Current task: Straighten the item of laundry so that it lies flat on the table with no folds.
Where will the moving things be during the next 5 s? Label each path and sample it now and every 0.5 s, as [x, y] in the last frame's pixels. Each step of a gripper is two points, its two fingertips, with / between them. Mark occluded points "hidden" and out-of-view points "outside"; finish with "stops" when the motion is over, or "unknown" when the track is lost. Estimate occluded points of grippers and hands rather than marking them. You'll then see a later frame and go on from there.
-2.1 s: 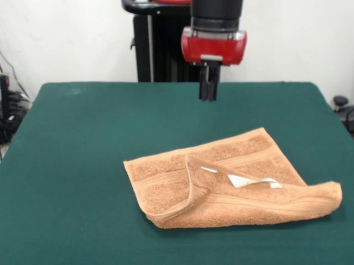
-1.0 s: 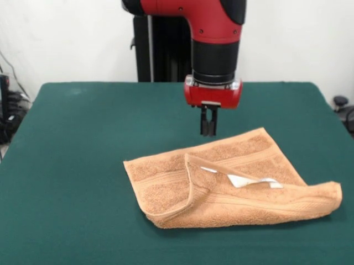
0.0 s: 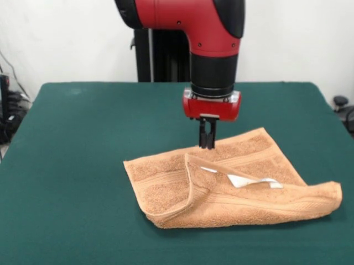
orange towel: [228, 185] [228, 185] [228, 185] [228, 185] [228, 188] [229, 195] [230, 202] [230, 203] [235, 205] [242, 209] [243, 210]
gripper: [208, 147]/[208, 147] [206, 153]/[206, 153] [201, 162]/[201, 162] [194, 174]/[194, 174] [195, 179]/[195, 179] [203, 194]/[203, 194] [206, 206]/[206, 206] [206, 208]/[206, 208] [210, 208]/[210, 208] [240, 212]/[240, 212] [275, 221]/[275, 221]

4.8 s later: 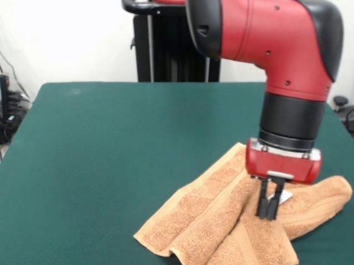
gripper: [262, 218]/[262, 218] [272, 222]/[272, 222] [266, 223]/[266, 223] [258, 213]/[258, 213] [241, 177]/[241, 177] [185, 168]/[185, 168] [176, 171]/[176, 171] [174, 172]/[174, 172] [182, 180]/[182, 180] [209, 193]/[209, 193] [205, 201]/[205, 201]

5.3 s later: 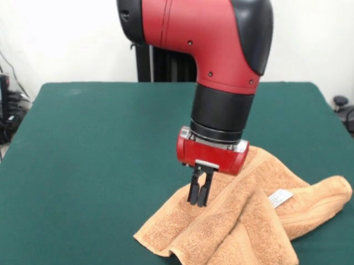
gripper: [196, 206]/[196, 206] [192, 213]/[192, 213] [194, 223]/[194, 223] [195, 229]/[195, 229] [193, 227]/[193, 227] [179, 209]/[179, 209] [157, 199]/[157, 199] [169, 208]/[169, 208] [191, 213]/[191, 213] [189, 217]/[189, 217] [187, 220]/[187, 220]

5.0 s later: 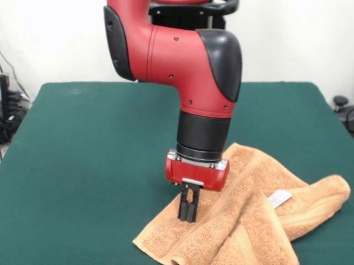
orange towel: [242, 210] [241, 211] [237, 213] [232, 216] [232, 216] [231, 216] [227, 215] [221, 213] [214, 212] [207, 211] [197, 209]
gripper: [187, 220]/[187, 220] [187, 221]/[187, 221] [183, 227]/[183, 227] [175, 235]/[175, 235] [175, 235]/[175, 235] [174, 233]/[174, 233] [167, 231]/[167, 231] [153, 224]/[153, 224] [149, 222]/[149, 222] [143, 217]/[143, 217] [132, 199]/[132, 199]

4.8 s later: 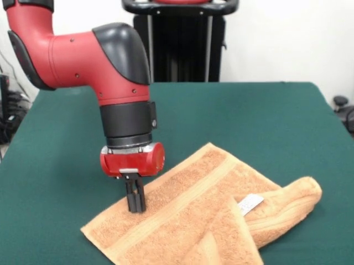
orange towel: [202, 210] [189, 207] stops
gripper: [139, 211]/[139, 211] [125, 182]/[125, 182] [131, 141]/[131, 141] [148, 114]/[148, 114] [184, 107]/[184, 107] [220, 108]/[220, 108] [221, 122]/[221, 122] [212, 135]/[212, 135] [168, 149]/[168, 149] [142, 175]/[142, 175] [131, 200]/[131, 200]

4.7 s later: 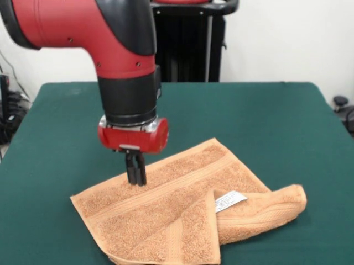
orange towel: [186, 206] [186, 206] [186, 206] [186, 206] [183, 205] [181, 205] [181, 205] [181, 205] [178, 203] [175, 199] [175, 199]
gripper: [139, 183]/[139, 183] [129, 210]/[129, 210] [129, 223]/[129, 223] [128, 224]/[128, 224] [125, 218]/[125, 218] [113, 205]/[113, 205] [112, 206]/[112, 206] [111, 206]/[111, 206] [108, 201]/[108, 201] [105, 186]/[105, 186] [93, 155]/[93, 155]

